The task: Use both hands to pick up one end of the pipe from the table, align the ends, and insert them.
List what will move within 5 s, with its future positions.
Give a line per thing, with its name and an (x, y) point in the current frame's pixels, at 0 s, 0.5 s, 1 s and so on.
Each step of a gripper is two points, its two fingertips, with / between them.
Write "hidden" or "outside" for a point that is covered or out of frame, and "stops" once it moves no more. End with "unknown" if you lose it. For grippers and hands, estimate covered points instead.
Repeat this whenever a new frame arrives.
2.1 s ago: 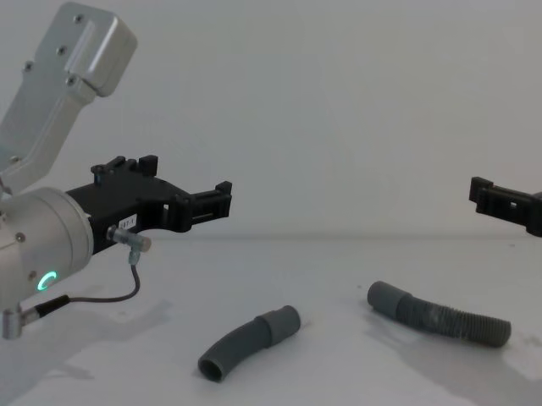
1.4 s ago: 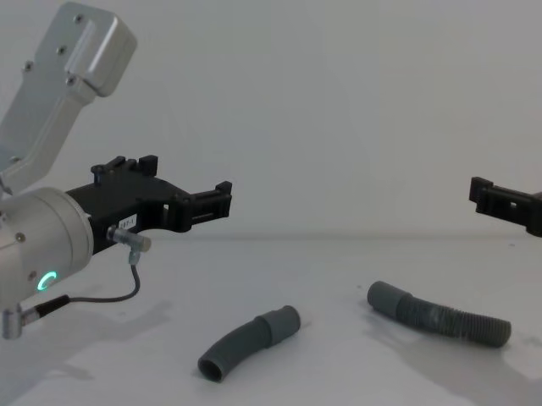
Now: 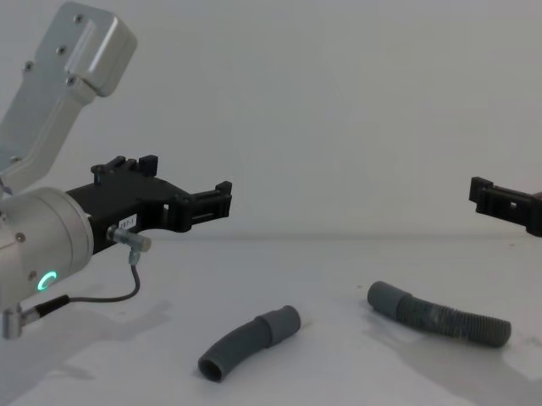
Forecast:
left gripper: (150, 162)/(224, 189) (150, 162)/(224, 189) (183, 179)/(249, 209) (219, 206)/(279, 239) (226, 222)/(288, 252) (222, 244)/(286, 276) (219, 276)/(283, 309) (228, 296)/(291, 330) (237, 304)/(298, 342) (240, 308)/(300, 350) (239, 310)/(299, 351)
right gripper: (540, 172)/(478, 189) (540, 172)/(478, 189) (517, 184)/(453, 203) (474, 215)/(421, 237) (447, 234)/(405, 258) (444, 251)/(406, 276) (449, 266)/(414, 293) (451, 275)/(417, 302) (447, 283)/(415, 311) (442, 292)/(411, 321) (437, 299)/(409, 331)

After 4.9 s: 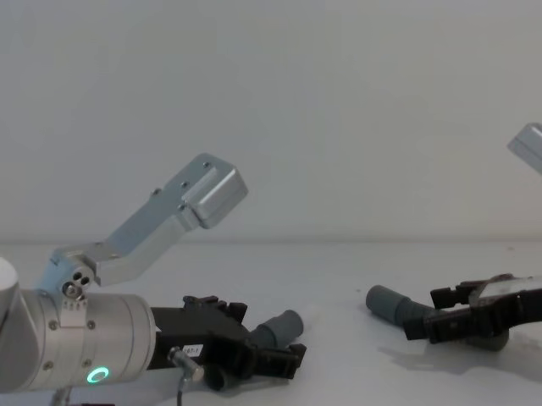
gray corrugated hose: (436, 322) (435, 323) (433, 324) (424, 329) stops
left gripper: (240, 310)/(299, 351) (239, 310)/(298, 352) (238, 310)/(298, 352) (238, 311)/(297, 351) (240, 312)/(295, 349) (242, 313)/(293, 348) (245, 314)/(290, 346) (246, 316)/(287, 344) (248, 318)/(284, 342) (250, 319)/(282, 341) (251, 320)/(280, 341)
right gripper: (437, 298)/(410, 329) (434, 303)/(407, 337) (431, 309)/(408, 337) (425, 316)/(414, 333) stops

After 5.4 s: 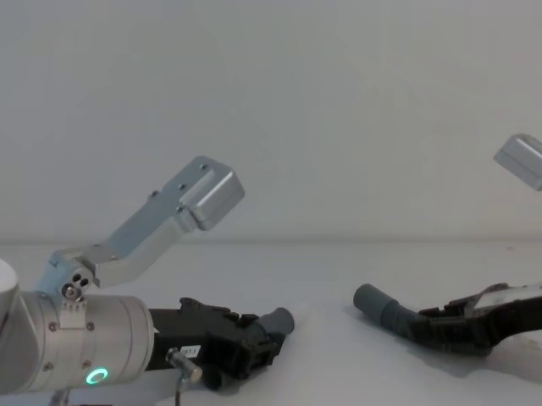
gray hose with white connector: (251, 343) (252, 338) (253, 306) (266, 273) (269, 267) (272, 262) (272, 270) (270, 279) (269, 283) stops
gray corrugated hose: (420, 328) (425, 321) (444, 288) (464, 271) (483, 270) (503, 270) (505, 260) (500, 259) (505, 279) (522, 289) (522, 279)
left gripper: (252, 321)/(279, 340) (252, 315)/(279, 334) (258, 283)/(282, 306) (275, 246)/(297, 274) (286, 240)/(301, 275) (296, 234)/(305, 276) (298, 245)/(301, 289) (298, 257)/(297, 302) (297, 261)/(296, 307) stops
right gripper: (424, 317)/(416, 332) (428, 310)/(419, 324) (450, 276)/(442, 294) (469, 257)/(464, 282) (487, 256)/(485, 283) (505, 256)/(506, 284) (503, 246)/(507, 276) (493, 246)/(503, 278) (496, 266)/(512, 300) (513, 275)/(532, 310) (514, 265)/(533, 300)

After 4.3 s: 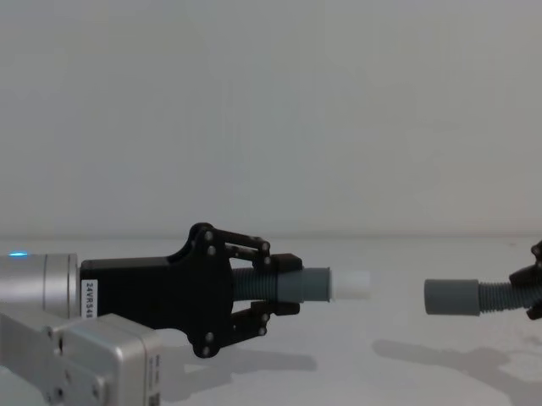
gray corrugated hose: (523, 293) (522, 283) (513, 277) (492, 277) (478, 278) (472, 280) (471, 283) (473, 283) stops
right gripper: (513, 279)/(531, 314) (514, 269)/(533, 304) (505, 262)/(525, 297) (485, 261)/(505, 296) (470, 262)/(492, 297) (464, 264)/(486, 300) (463, 267)/(485, 303) (464, 267)/(485, 304) stops

